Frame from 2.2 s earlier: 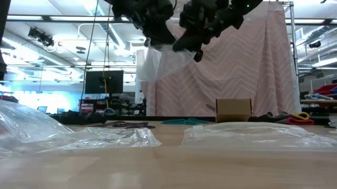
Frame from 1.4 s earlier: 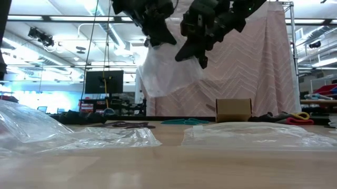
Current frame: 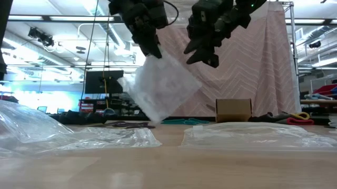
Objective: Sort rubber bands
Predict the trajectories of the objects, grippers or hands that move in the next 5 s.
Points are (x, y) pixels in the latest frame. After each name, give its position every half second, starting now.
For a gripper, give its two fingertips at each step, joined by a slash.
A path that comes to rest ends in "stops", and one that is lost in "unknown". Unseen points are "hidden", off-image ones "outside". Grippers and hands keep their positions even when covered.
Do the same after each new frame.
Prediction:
clear plastic zip bag: (160, 85) (168, 79) (165, 77) (164, 78) (164, 81) (164, 82) (168, 73) (168, 62) (163, 57) (155, 55) (147, 53)
robot's left gripper: (160, 57)/(160, 57) (169, 50)/(169, 50) (171, 50)/(171, 50) (161, 55)/(161, 55) (161, 55)/(161, 55) (164, 52)/(164, 52) (169, 47)/(169, 47) (174, 38)/(174, 38) (176, 43)/(176, 43) stops
robot's right gripper: (186, 55)/(188, 62) (185, 62)/(185, 62) (179, 51)/(179, 53) (180, 58)/(180, 59) (180, 57)/(180, 57) (181, 58)/(181, 58) (181, 59)/(181, 59) (172, 46)/(173, 50) (171, 39)/(173, 50) (170, 41)/(172, 52) (161, 45)/(163, 56)

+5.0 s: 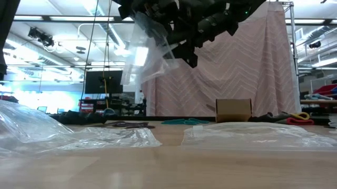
clear plastic zip bag: (147, 53) (143, 54) (152, 75) (147, 84) (141, 68) stops
robot's left gripper: (178, 43)/(178, 43) (164, 48)/(164, 48) (160, 52)/(160, 52) (150, 56)/(150, 56) (143, 41)/(143, 41) stops
robot's right gripper: (161, 45)/(163, 56) (161, 39)/(162, 49) (165, 38)/(166, 48) (183, 57)/(186, 64) (188, 101)/(191, 104) (193, 114)/(193, 115) (193, 98)/(193, 99) (195, 115)/(195, 116) (191, 116)/(191, 116) (189, 114)/(189, 114) (193, 121)/(193, 122)

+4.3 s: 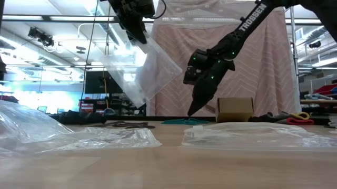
clear plastic zip bag: (142, 70) (142, 70) (142, 70) (148, 67) (158, 64) (169, 60) (171, 59) (160, 62) (157, 63) (154, 63) (151, 63)
green rubber band: (195, 121) (196, 118) (197, 116) (197, 95) (197, 62) (197, 29) (191, 12) (219, 50) (208, 124) stops
green rubber band: (197, 122) (198, 119) (199, 116) (199, 92) (199, 55) (199, 18) (196, 5) (222, 46) (197, 124) stops
robot's left gripper: (144, 43)/(144, 43) (144, 43)/(144, 43) (145, 43)/(145, 43) (152, 43)/(152, 43) (161, 38)/(161, 38) (162, 35)/(162, 35) (162, 34)/(162, 34) (157, 37)/(157, 37) (154, 38)/(154, 38) (148, 37)/(148, 37) (148, 37)/(148, 37)
robot's right gripper: (189, 114)/(189, 115) (192, 117)/(192, 118) (192, 121)/(192, 121) (192, 54)/(192, 54) (201, 12)/(201, 12) (194, 1)/(194, 1) outside (215, 41)/(215, 41) (219, 55)/(221, 58) (220, 107)/(221, 109) (217, 116)/(220, 117)

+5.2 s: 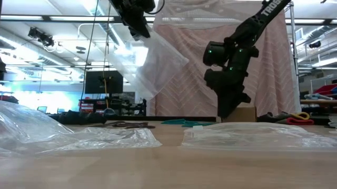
clear plastic zip bag: (150, 63) (150, 63) (151, 63) (152, 64) (152, 67) (152, 67) (153, 66) (156, 64) (156, 64) (159, 62) (166, 59)
green rubber band: (208, 124) (210, 101) (211, 79) (211, 57) (205, 40) (198, 17) (187, 17) (188, 20) (181, 21) stops
green rubber band: (197, 124) (205, 114) (212, 103) (218, 91) (213, 79) hidden hidden hidden hidden hidden hidden
robot's left gripper: (148, 37)/(148, 37) (148, 37)/(148, 37) (148, 38)/(148, 38) (151, 36)/(151, 36) (150, 42)/(150, 42) (151, 42)/(151, 42) (152, 41)/(152, 41) (155, 38)/(155, 38) (155, 38)/(155, 38) (156, 38)/(156, 38) (159, 34)/(159, 34)
robot's right gripper: (221, 117)/(224, 118) (226, 130)/(229, 131) (211, 82)/(211, 82) (202, 23)/(202, 23) (203, 17)/(203, 17) (198, 11)/(198, 11) (188, 7)/(188, 7) (185, 4)/(185, 4) outside stops

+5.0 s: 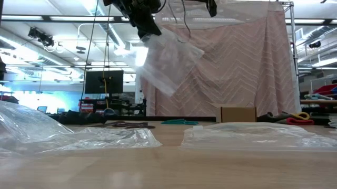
clear plastic zip bag: (166, 59) (167, 59) (171, 57) (177, 50) (179, 49) (176, 50) (168, 54) (163, 57) (161, 58) stops
green rubber band: (180, 20) (183, 28) (187, 35) (190, 37) (189, 39) (188, 41) (180, 48) (175, 53) (174, 54) stops
robot's left gripper: (159, 34)/(159, 34) (160, 34)/(160, 34) (161, 34)/(161, 34) (166, 24)/(166, 24) (168, 22)/(168, 22) (166, 25)/(166, 25) (158, 31)/(158, 31) stops
robot's right gripper: outside (182, 1)/(182, 1) (189, 14)/(189, 14) (195, 20)/(195, 20) (191, 23)/(191, 23) (187, 6)/(188, 15) (212, 52)/(217, 55) (216, 79)/(220, 82) (231, 94)/(234, 96) (240, 106)/(243, 108) (236, 106)/(236, 106)

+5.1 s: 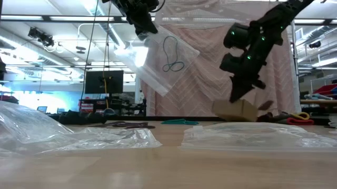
clear plastic zip bag: (160, 59) (160, 59) (160, 59) (159, 60) (158, 60) (157, 61) (156, 62) (154, 63) (152, 64) (155, 69) (162, 77)
small cardboard box: (236, 111) (264, 100) (277, 107) stops
green rubber band: (173, 55) (173, 56) (172, 56) (172, 56) (172, 57) (170, 58) (169, 59) (167, 60) (165, 62) (169, 66) (175, 74)
green rubber band: hidden hidden hidden hidden hidden hidden hidden hidden hidden (216, 69) (199, 40)
robot's left gripper: (156, 33)/(156, 33) (156, 33)/(156, 33) (156, 33)/(156, 33) (156, 33)/(156, 33) (156, 33)/(156, 33) (156, 33)/(156, 33) (154, 36)/(154, 36) (153, 36)/(153, 36) (151, 38)/(151, 38) (153, 44)/(153, 44) (159, 50)/(159, 50)
robot's right gripper: (231, 101)/(231, 101) (253, 95)/(253, 95) (265, 104)/(265, 104) (261, 106)/(266, 106) (257, 93)/(263, 93) (242, 87)/(247, 88) (232, 90)/(235, 93) (229, 119)/(232, 121) (227, 116)/(227, 116) (212, 47)/(212, 47) (192, 16)/(192, 16)

